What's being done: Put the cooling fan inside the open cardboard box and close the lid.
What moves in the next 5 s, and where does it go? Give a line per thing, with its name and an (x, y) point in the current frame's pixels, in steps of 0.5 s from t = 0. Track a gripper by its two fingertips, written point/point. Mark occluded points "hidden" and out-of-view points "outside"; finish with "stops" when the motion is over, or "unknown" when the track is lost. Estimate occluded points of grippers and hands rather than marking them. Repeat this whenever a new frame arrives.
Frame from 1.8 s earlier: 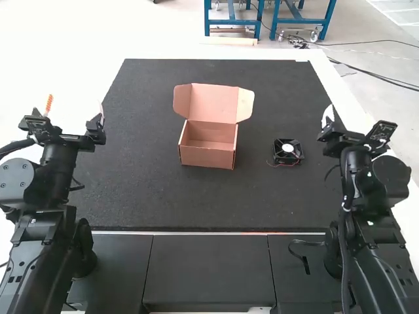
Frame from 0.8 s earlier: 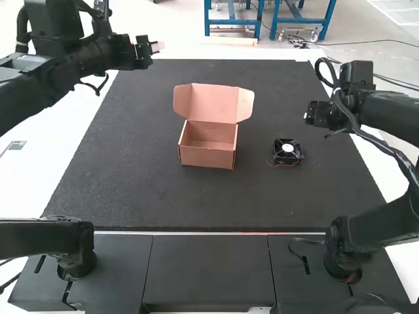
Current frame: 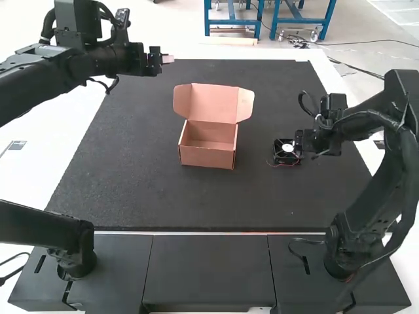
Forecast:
black cooling fan: (288, 151) (288, 151) (288, 151) (288, 151) (292, 151) (292, 148) (250, 137) (208, 126) (209, 126) (211, 132) (211, 135)
robot's left gripper: (145, 59)/(171, 59) (141, 61)/(167, 60) (141, 62)/(167, 61) (142, 66)/(168, 65) (142, 69)/(168, 68) (137, 73)/(163, 72) (137, 74)/(163, 73) (124, 73)/(151, 71) (117, 79)/(144, 77) (117, 83)/(144, 80) (112, 88)/(139, 85)
robot's right gripper: (296, 146)/(321, 147) (297, 148)/(321, 149) (299, 154)/(314, 154) (299, 154)/(299, 154) (300, 160)/(300, 160) (312, 148)/(312, 148) (248, 136)/(248, 136) (222, 125)/(222, 125) (223, 125)/(223, 125) (224, 129)/(224, 129) (224, 132)/(224, 132)

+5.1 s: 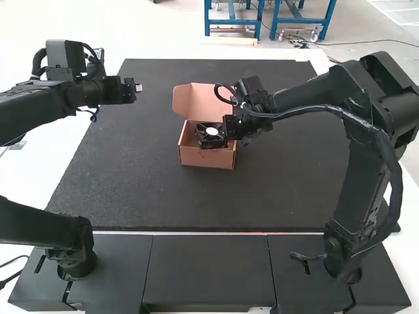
black cooling fan: (211, 135) (209, 137) (210, 135) (213, 144) stops
robot's left gripper: (112, 91)/(139, 88) (112, 91)/(139, 88) (113, 93)/(140, 91) (113, 96)/(140, 93) (115, 92)/(141, 90) (151, 82)/(175, 82) (143, 81)/(167, 79) (141, 81)/(165, 79) (141, 81)/(165, 79) (142, 87)/(165, 84) (142, 84)/(166, 83)
robot's right gripper: (224, 134)/(224, 134) (222, 133)/(222, 133) (223, 129)/(223, 129) (220, 128)/(224, 128) (217, 121)/(226, 121) (238, 80)/(255, 81) (239, 90)/(256, 90) (244, 90)/(258, 90) (248, 95)/(257, 95) (249, 92)/(255, 92) (252, 92)/(252, 92)

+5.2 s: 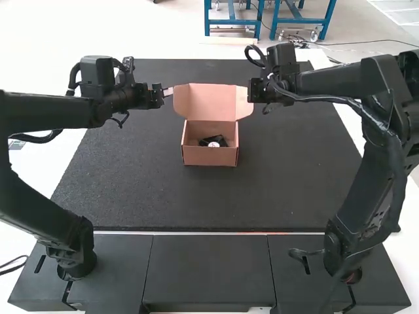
robot's left gripper: (147, 92)/(169, 90) (158, 90)/(179, 87) (164, 92)/(179, 90) (168, 96)/(174, 95) (169, 88)/(173, 88) (179, 82)/(183, 82) (172, 88)/(189, 88) (167, 97)/(180, 98) (170, 96)/(177, 96) (173, 96)/(173, 96) (180, 92)/(180, 92)
robot's right gripper: (252, 92)/(252, 92) (252, 92)/(252, 92) (252, 95)/(252, 95) (252, 95)/(252, 95) (251, 94)/(251, 94) (242, 94)/(242, 94) (242, 95)/(242, 95) (242, 95)/(242, 95) (239, 99)/(239, 99) stops

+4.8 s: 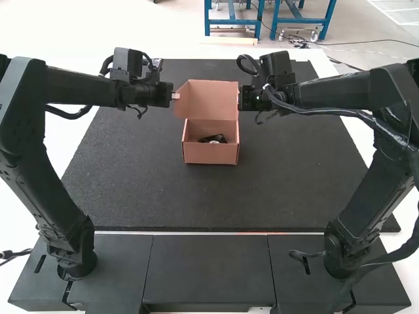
black cooling fan: (214, 145) (218, 147) (220, 149) (220, 150) (219, 150) (219, 152) (218, 155) stops
pink cardboard box with lid: (209, 122) (215, 123) (216, 131) (217, 133) (217, 133) (217, 135) (217, 146) stops
robot's left gripper: (176, 95)/(176, 95) (185, 93)/(185, 93) (189, 118)/(189, 118) (187, 128)/(187, 128) (189, 121)/(189, 121) (194, 126)/(194, 126) (201, 159)/(201, 159) (190, 153)/(207, 156) (191, 93)/(207, 93) (205, 101)/(221, 101) (205, 116)/(220, 114)
robot's right gripper: (239, 99)/(239, 99) (239, 99)/(239, 99) (234, 108)/(234, 108) (234, 119)/(234, 119) (236, 122)/(236, 122) (235, 125)/(235, 125) (235, 132)/(235, 132) (224, 136)/(246, 132) (232, 131)/(256, 127) (240, 123)/(265, 118) (243, 127)/(268, 124)

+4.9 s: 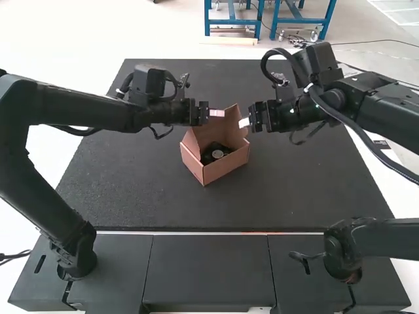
robot's left gripper: (204, 115)/(220, 113) (212, 132)/(227, 129) (214, 152)/(228, 152) (211, 158)/(224, 161) (206, 155)/(218, 158) (203, 153)/(216, 156) (185, 99)/(204, 104) (63, 77)/(102, 81) (88, 100)/(123, 110) (106, 123)/(138, 139) (77, 132)/(112, 131)
robot's right gripper: (242, 126)/(268, 122) (244, 131)/(269, 129) (249, 133)/(276, 132) (249, 134)/(276, 133) (251, 137)/(277, 139) (252, 134)/(278, 135) (267, 94)/(294, 96) (340, 102)/(381, 107) (340, 110)/(381, 115) (337, 109)/(377, 114) (320, 136)/(354, 139)

